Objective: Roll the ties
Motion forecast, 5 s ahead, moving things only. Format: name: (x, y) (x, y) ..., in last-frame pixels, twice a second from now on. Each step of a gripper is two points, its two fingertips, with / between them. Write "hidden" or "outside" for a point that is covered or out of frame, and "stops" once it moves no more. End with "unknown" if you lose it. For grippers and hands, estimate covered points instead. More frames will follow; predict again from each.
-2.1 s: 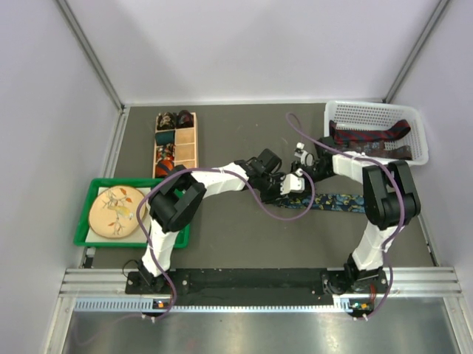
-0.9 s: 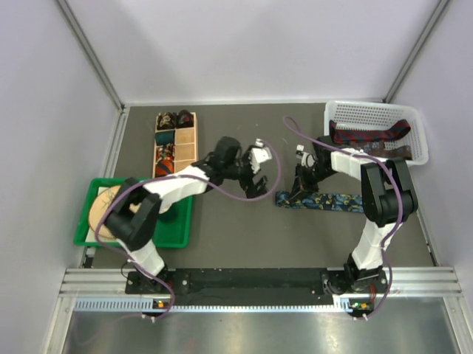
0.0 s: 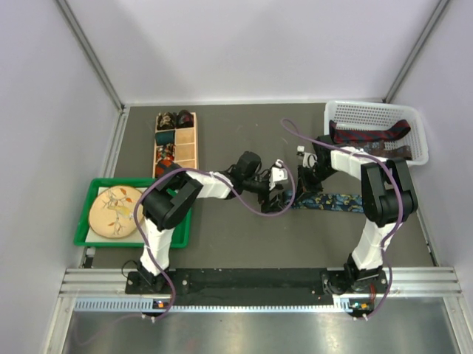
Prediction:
robot's left gripper: (283, 189)/(284, 209) (295, 193)/(295, 204) (286, 197)/(286, 205) (274, 199)/(274, 208) (273, 200)/(273, 208) (273, 200)/(273, 209) (272, 200)/(272, 209) (261, 195)/(263, 214) (276, 191)/(278, 209) (287, 194)/(288, 209) (289, 199)/(290, 206)
robot's right gripper: (296, 201)/(296, 201) (296, 201)/(296, 201) (288, 201)/(288, 201) (286, 200)/(289, 201) (279, 199)/(283, 201) (276, 199)/(278, 200) (277, 200)/(277, 200) (284, 202)/(284, 202) (293, 204)/(293, 204) stops

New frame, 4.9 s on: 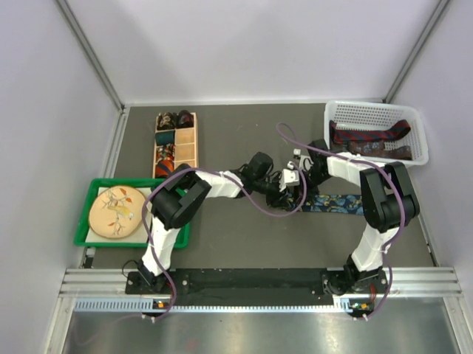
blue floral tie: (333, 204) (327, 204) (325, 204) (325, 203) (325, 203) (325, 201) (327, 198) (327, 198) (321, 195) (319, 196) (314, 199)
robot's left gripper: (290, 199)/(290, 206) (281, 198)/(281, 205) (279, 199)/(279, 206) (278, 198)/(278, 206) (269, 195)/(270, 213) (278, 189)/(279, 209) (291, 190)/(291, 208) (290, 196)/(291, 202) (286, 194)/(287, 200) (285, 190)/(286, 196) (276, 194)/(276, 201)
robot's right gripper: (292, 203)/(292, 203) (295, 195)/(301, 197) (281, 196)/(286, 198) (282, 199)/(282, 199) (288, 202)/(288, 202) (294, 202)/(294, 202) (294, 202)/(294, 202) (296, 200)/(296, 200) (303, 202)/(303, 202) (303, 202)/(303, 202) (289, 200)/(291, 200)

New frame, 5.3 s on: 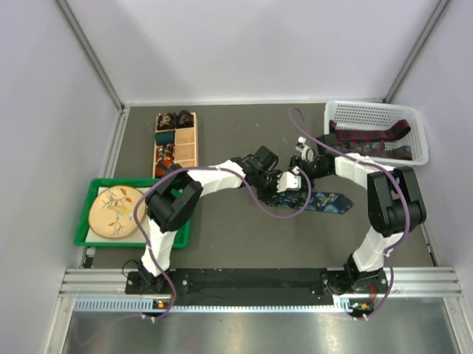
robot's left gripper: (275, 194)/(275, 201) (274, 195)/(274, 201) (268, 188)/(270, 209) (275, 182)/(276, 204) (279, 190)/(279, 206) (288, 191)/(289, 204) (284, 195)/(284, 204) (283, 197)/(282, 206) (283, 197)/(282, 207) (273, 190)/(274, 211) (277, 175)/(280, 197)
robot's right gripper: (279, 190)/(285, 192) (278, 194)/(278, 194) (282, 196)/(282, 196) (286, 196)/(286, 196) (290, 197)/(290, 197) (291, 198)/(291, 198) (291, 198)/(293, 198) (290, 192)/(298, 195) (287, 198)/(289, 198) (291, 199)/(291, 199) (297, 199)/(297, 199)

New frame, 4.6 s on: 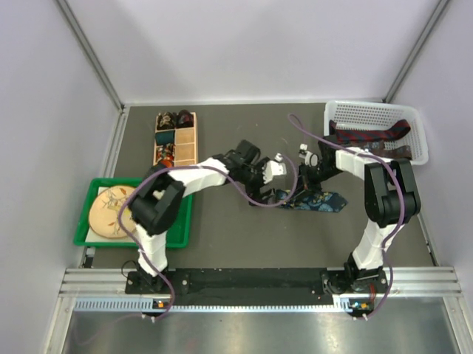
blue floral tie: (311, 200) (314, 200) (315, 199) (311, 197) (304, 196) stops
robot's left gripper: (266, 184)/(269, 205) (280, 179)/(282, 201) (291, 184)/(292, 205) (300, 192)/(301, 204) (286, 193)/(286, 202) (281, 194)/(282, 203) (281, 194)/(281, 203) (281, 192)/(281, 207) (280, 186)/(282, 207) (291, 186)/(292, 204) (288, 192)/(289, 200)
robot's right gripper: (292, 199)/(292, 199) (298, 199)/(298, 199) (302, 200)/(302, 200) (302, 200)/(302, 200) (295, 193)/(299, 194) (287, 188)/(293, 191) (284, 194)/(290, 196) (289, 195)/(289, 195) (295, 198)/(295, 198) stops

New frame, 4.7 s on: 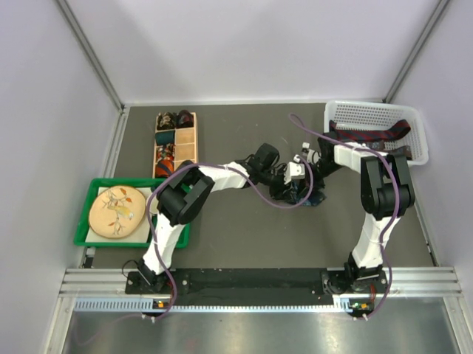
blue floral tie: (305, 195) (300, 198) (295, 201) (294, 201) (293, 201) (292, 201) (294, 201) (291, 200) stops
robot's left gripper: (293, 191)/(293, 199) (279, 198)/(280, 206) (277, 198)/(279, 206) (277, 198)/(279, 206) (272, 193)/(276, 213) (280, 190)/(281, 212) (287, 191)/(288, 209) (284, 196)/(285, 206) (283, 197)/(283, 206) (282, 197)/(282, 206) (282, 194)/(283, 211)
robot's right gripper: (296, 196)/(296, 196) (299, 193)/(300, 193) (289, 196)/(294, 198) (283, 199)/(284, 199) (288, 201)/(288, 201) (292, 202)/(292, 202) (292, 202)/(292, 202) (294, 199)/(297, 200) (290, 191)/(299, 195) (285, 198)/(287, 199) (288, 200)/(288, 200)

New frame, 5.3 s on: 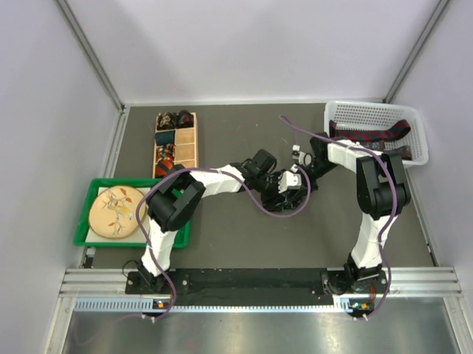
blue floral tie: (288, 199) (288, 198) (287, 199) (285, 199) (285, 199) (285, 199) (285, 199) (285, 198) (282, 198) (281, 197) (284, 190)
robot's left gripper: (281, 194)/(282, 211) (283, 197)/(284, 204) (283, 197)/(284, 204) (283, 197)/(283, 203) (283, 196)/(283, 203) (283, 197)/(283, 203) (279, 189)/(281, 209) (271, 191)/(274, 212) (280, 189)/(281, 211) (282, 197)/(282, 206) (262, 176)/(268, 197)
robot's right gripper: (289, 200)/(289, 200) (292, 200)/(292, 200) (293, 194)/(309, 200) (284, 190)/(297, 199) (284, 195)/(291, 200) (286, 193)/(290, 196) (288, 195)/(288, 195) (287, 193)/(287, 193) (284, 193)/(284, 193) (283, 193)/(283, 193) (287, 185)/(287, 185)

